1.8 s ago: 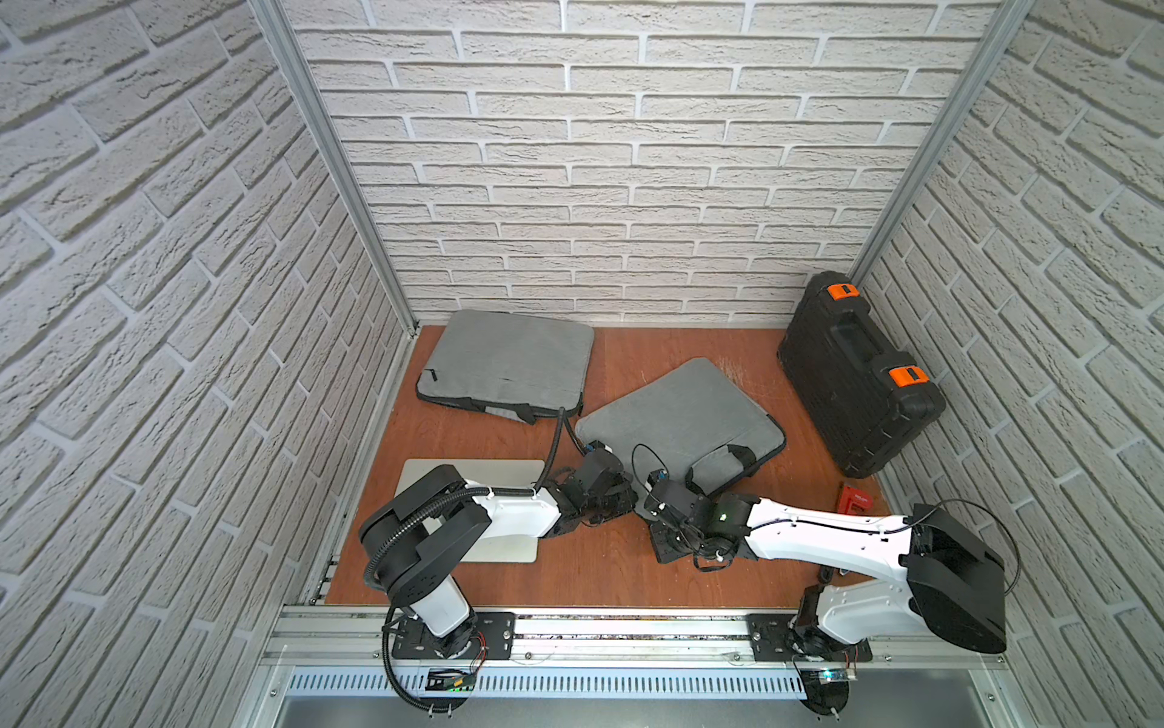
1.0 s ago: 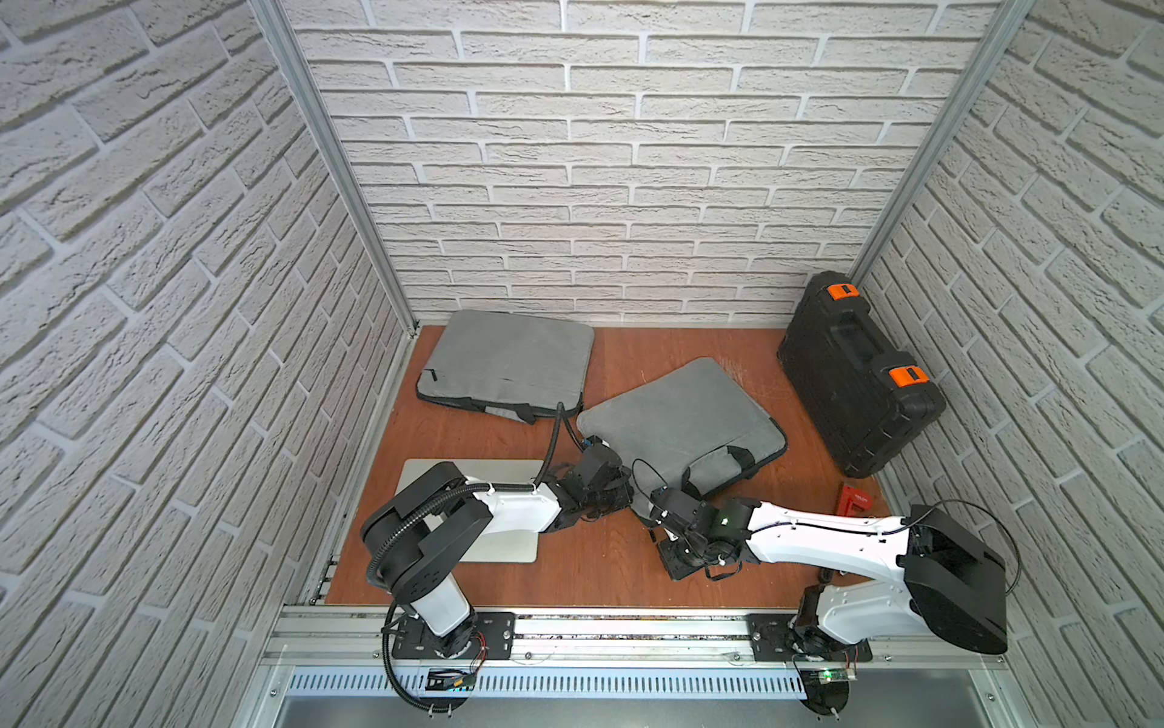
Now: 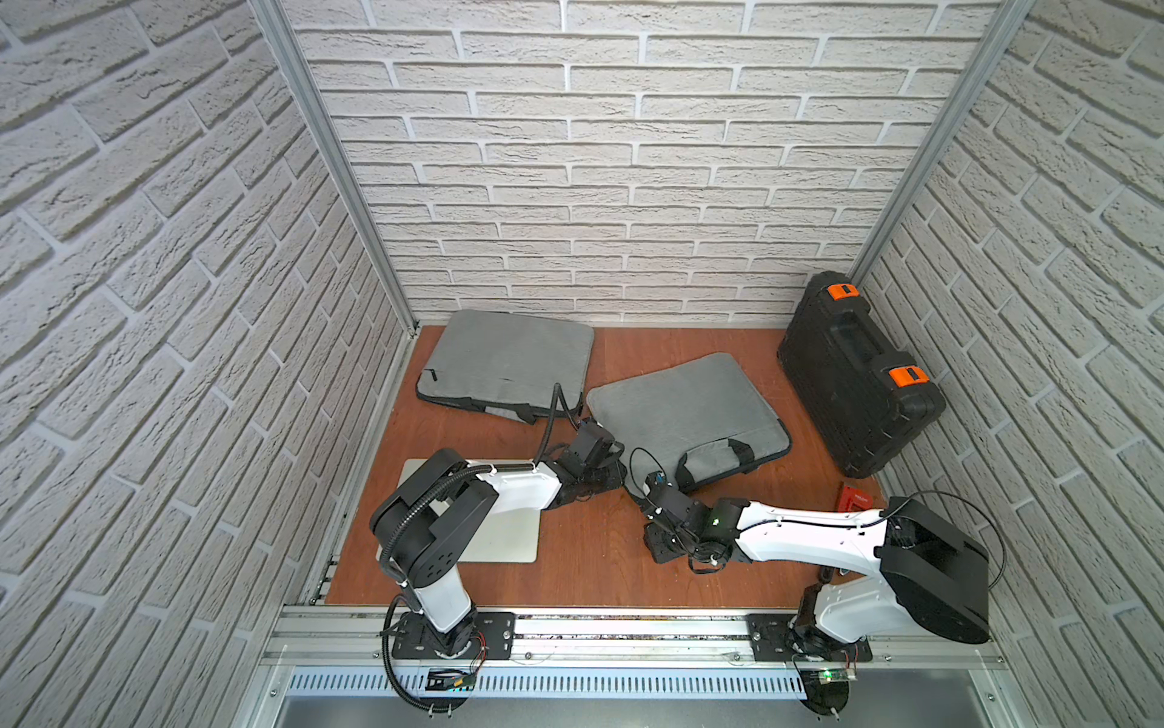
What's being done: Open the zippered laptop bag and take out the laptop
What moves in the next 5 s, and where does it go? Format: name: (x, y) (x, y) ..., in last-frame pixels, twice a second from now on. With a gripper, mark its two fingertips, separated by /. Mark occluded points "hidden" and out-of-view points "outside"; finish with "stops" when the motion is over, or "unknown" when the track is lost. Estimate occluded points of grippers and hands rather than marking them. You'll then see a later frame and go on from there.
robot's left gripper: (613, 475)/(626, 471) (623, 491)/(635, 487) (627, 490)/(634, 487) (628, 489)/(633, 486) (630, 487)/(632, 487) (630, 488)/(631, 487) (626, 489)/(627, 488) (615, 489)/(617, 488) (602, 486)/(604, 486) (589, 481)/(591, 480) (589, 472)/(590, 472)
robot's right gripper: (645, 543)/(663, 535) (632, 527)/(650, 518) (635, 521)/(650, 514) (641, 514)/(642, 513) (644, 515)/(645, 515) (649, 518)/(651, 518) (659, 516)/(660, 516) (664, 514)/(666, 514) (673, 512)/(675, 511) (690, 512)/(691, 512) (702, 516)/(703, 516)

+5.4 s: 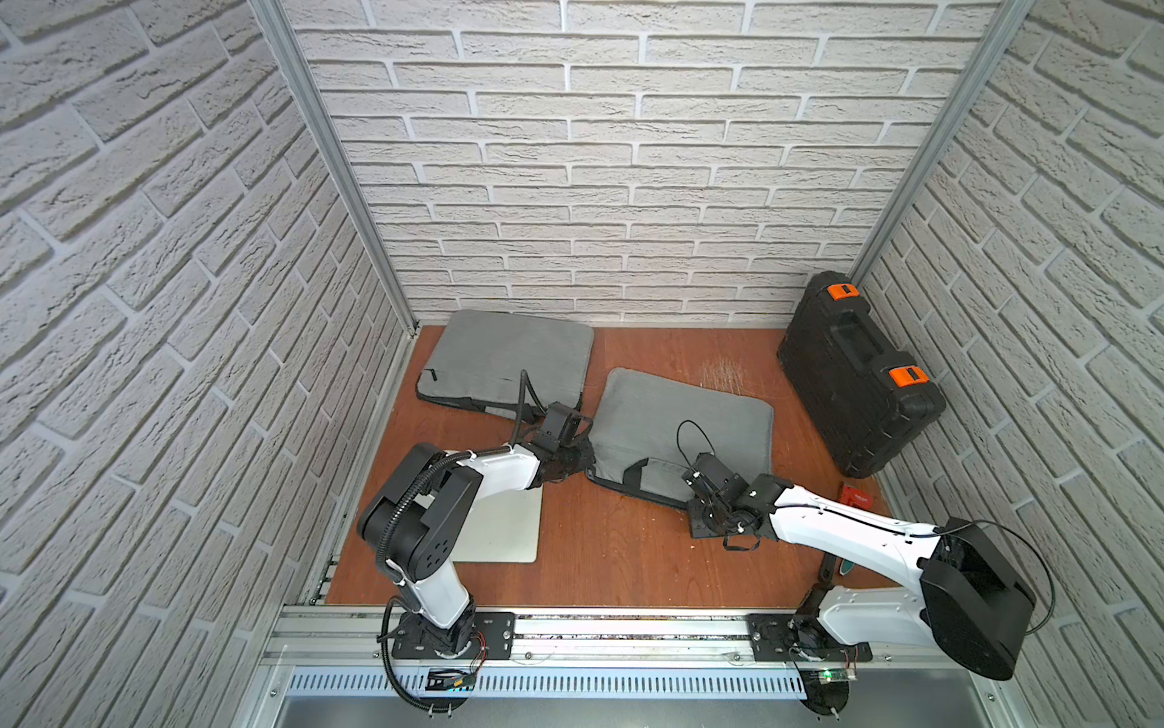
robot's left gripper: (586, 456)/(589, 454) (574, 466)/(592, 457) (605, 489)/(627, 484) (608, 491)/(633, 486) (623, 484)/(625, 483) (616, 471)/(618, 471) (614, 462)/(616, 462) (612, 450)/(614, 449) (614, 435)/(619, 434) (597, 443)/(615, 437) (640, 486)/(659, 485)
robot's right gripper: (699, 523)/(701, 522) (696, 526)/(697, 526) (682, 535)/(683, 535) (673, 536)/(675, 536) (675, 536)/(676, 536) (685, 534)/(686, 534) (704, 544)/(706, 544) (717, 551)/(719, 551) (701, 546)/(702, 546) (686, 542)/(688, 542) (682, 541)/(683, 541)

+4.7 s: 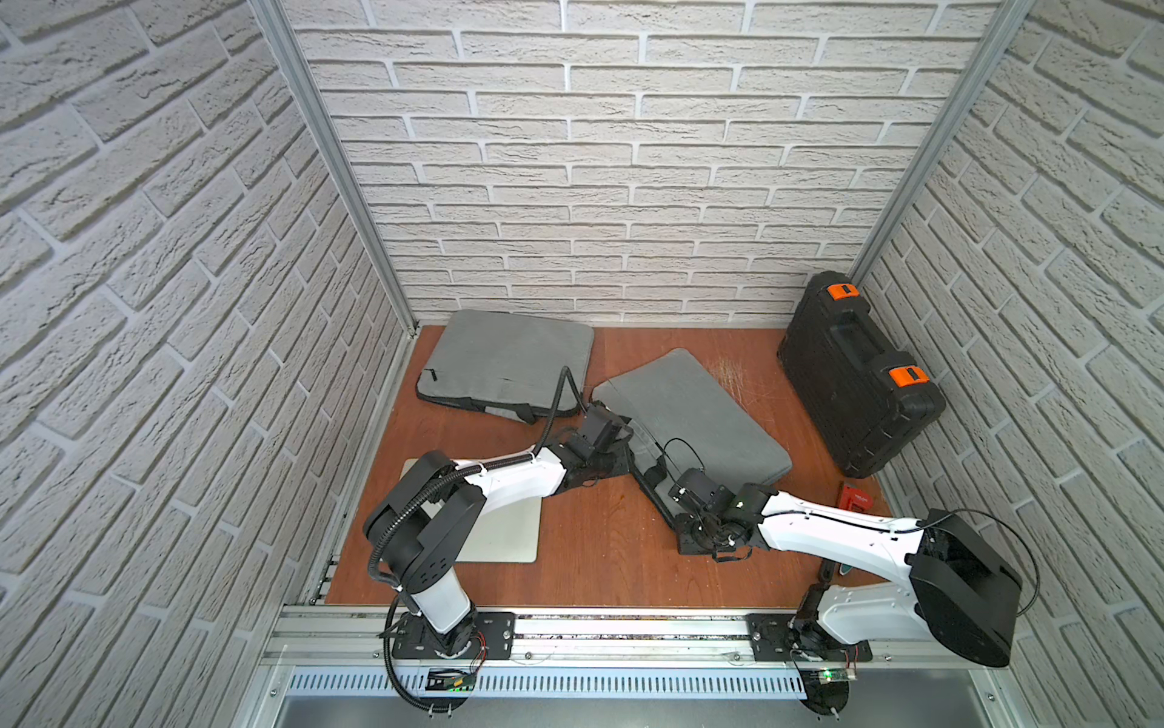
robot's left gripper: (615, 461)/(634, 457) (647, 494)/(666, 493) (659, 496)/(660, 496) (657, 494)/(659, 494) (656, 494)/(658, 493) (655, 493)/(657, 493) (656, 493)/(657, 492) (647, 491)/(654, 489) (588, 470)/(627, 458) (520, 471)/(560, 452) (510, 471)/(549, 450)
robot's right gripper: (685, 542)/(686, 542) (681, 540)/(682, 540) (678, 540)/(679, 540) (688, 542)/(689, 542) (698, 540)/(699, 540) (708, 537)/(709, 537) (717, 532)/(719, 532) (718, 529)/(724, 529) (698, 498)/(723, 495) (648, 484)/(673, 475) (631, 485)/(664, 466)

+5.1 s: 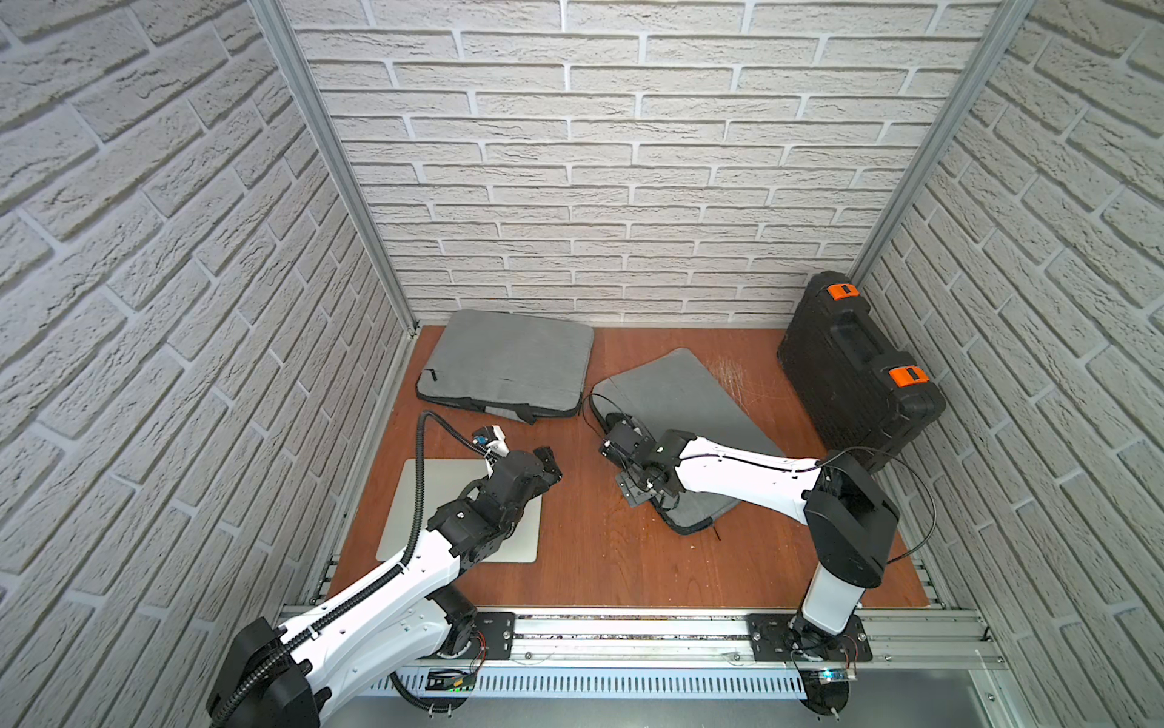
robot's left gripper: (509, 472)/(549, 450) (507, 477)/(546, 454) (506, 478)/(546, 455) (526, 470)/(564, 450) (589, 429)/(619, 412) (621, 428)/(639, 414) (617, 437)/(640, 418) (640, 439)/(658, 424) (642, 436)/(658, 421) (632, 439)/(649, 423) (631, 430)/(647, 414)
robot's right gripper: (633, 486)/(666, 467) (641, 488)/(671, 470) (656, 481)/(657, 480) (658, 463)/(660, 462) (661, 465)/(663, 464) (663, 474)/(665, 473) (663, 475)/(665, 474) (653, 483)/(666, 477) (639, 494)/(674, 476) (635, 486)/(672, 467) (646, 499)/(686, 481)

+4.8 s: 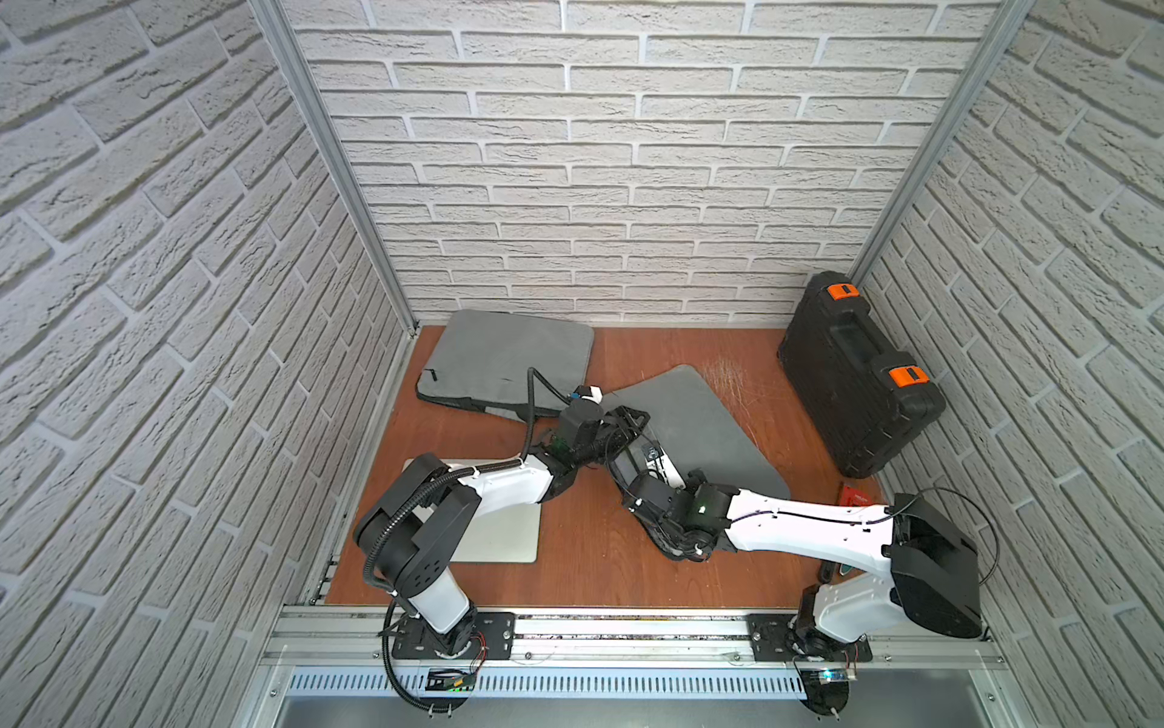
grey zippered laptop bag: (689, 457) (691, 457) (691, 457) (685, 454) (670, 450) (665, 449) (661, 448) (660, 446) (680, 429) (697, 406) (693, 389)
silver laptop: hidden hidden hidden hidden hidden hidden hidden hidden (647, 440) (618, 446) (607, 465)
robot's left gripper: (631, 432)/(648, 415) (630, 430)/(646, 413) (615, 432)/(634, 412) (587, 446)/(612, 423) (618, 470)/(638, 453) (641, 458)/(650, 447) (653, 450)/(656, 445) (655, 444)/(657, 440) (633, 441)/(636, 438) (596, 439)/(600, 435) (583, 474)/(587, 470)
robot's right gripper: (649, 496)/(687, 478) (644, 501)/(685, 482) (670, 485)/(674, 483) (677, 471)/(681, 470) (675, 463)/(679, 462) (669, 462)/(673, 461) (663, 462)/(667, 460) (663, 458)/(667, 457) (670, 442)/(674, 441) (670, 417)/(674, 417) (668, 397)/(672, 397)

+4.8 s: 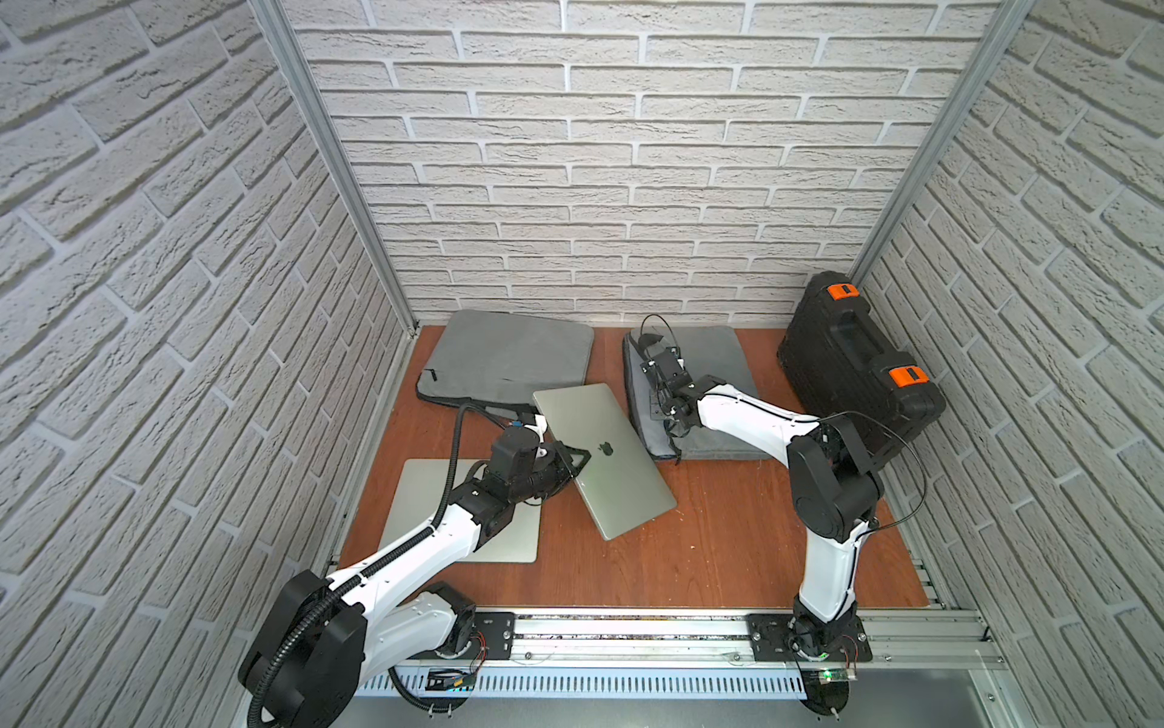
silver laptop: (604, 459) (611, 476) (618, 484) stops
robot's left gripper: (585, 457)/(589, 454) (587, 477)/(591, 473) (596, 483)/(599, 479) (602, 480)/(606, 476) (601, 481)/(605, 477) (602, 481)/(606, 476) (594, 493)/(605, 479) (590, 487)/(608, 460) (547, 485)/(577, 459) (494, 461)/(536, 442) (451, 443)/(500, 429)
robot's right gripper: (670, 401)/(674, 401) (664, 399)/(668, 399) (665, 392)/(668, 391) (670, 396)/(673, 395) (680, 400)/(685, 398) (681, 400)/(708, 390) (673, 391)/(713, 380) (677, 392)/(719, 386) (682, 392)/(725, 387) (710, 417)/(757, 413) (743, 426)/(795, 429)

